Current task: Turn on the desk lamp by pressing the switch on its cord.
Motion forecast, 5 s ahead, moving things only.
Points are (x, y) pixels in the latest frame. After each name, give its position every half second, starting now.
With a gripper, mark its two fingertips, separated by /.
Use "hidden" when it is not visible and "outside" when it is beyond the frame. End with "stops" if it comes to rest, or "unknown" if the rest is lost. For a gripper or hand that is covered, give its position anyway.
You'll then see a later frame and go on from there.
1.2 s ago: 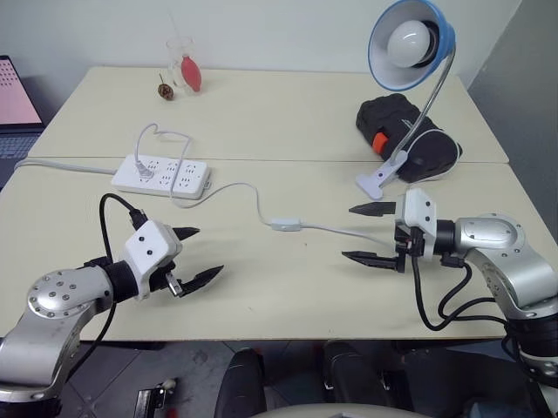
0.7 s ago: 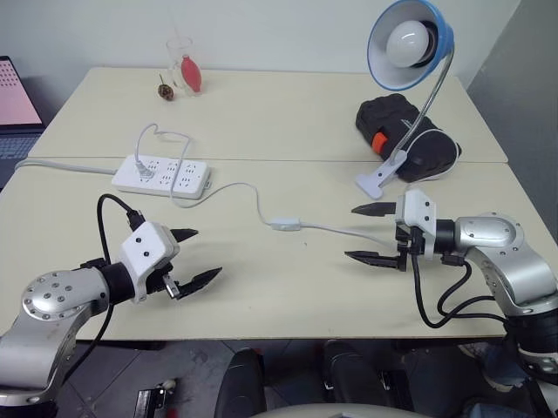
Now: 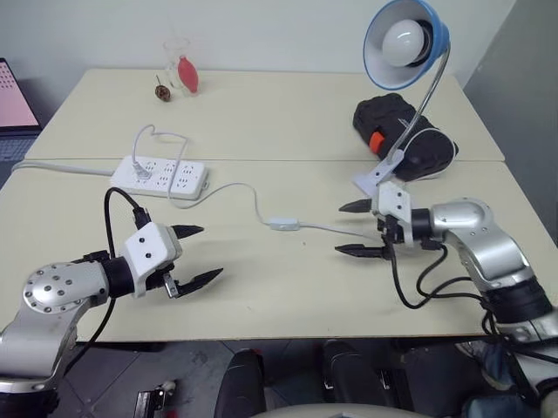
left gripper: (205, 229)/(224, 268) (209, 228)/(228, 268) (210, 229)/(230, 269) (221, 225)/(239, 266) (244, 214)/(259, 256) (268, 202)/(278, 246) (274, 203)/(283, 244) (280, 210)/(286, 242) (285, 221)/(288, 238) (284, 224)/(287, 238) (278, 220)/(280, 244)
right gripper: (338, 209)/(334, 247) (316, 211)/(312, 239) (298, 214)/(295, 233) (292, 217)/(290, 229) (294, 218)/(292, 230) (296, 219)/(294, 231) (295, 221)/(292, 233) (292, 223)/(290, 236) stops

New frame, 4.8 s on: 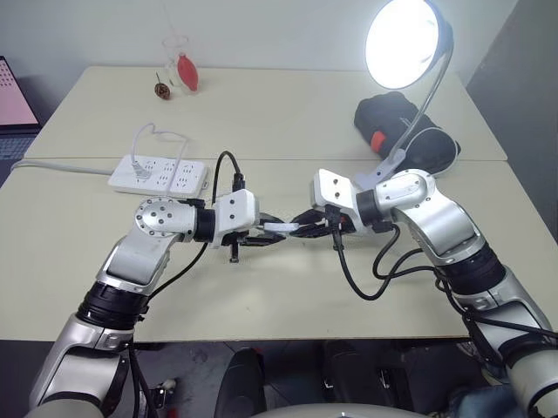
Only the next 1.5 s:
white inline cord switch: (282, 227) (279, 228) (286, 217) (288, 217)
left gripper: (284, 222)/(286, 238) (269, 217)/(271, 253) (237, 220)/(247, 255) (231, 208)/(244, 242)
right gripper: (290, 221)/(289, 234) (289, 221)/(287, 233) (295, 212)/(293, 221) (313, 193)/(310, 226)

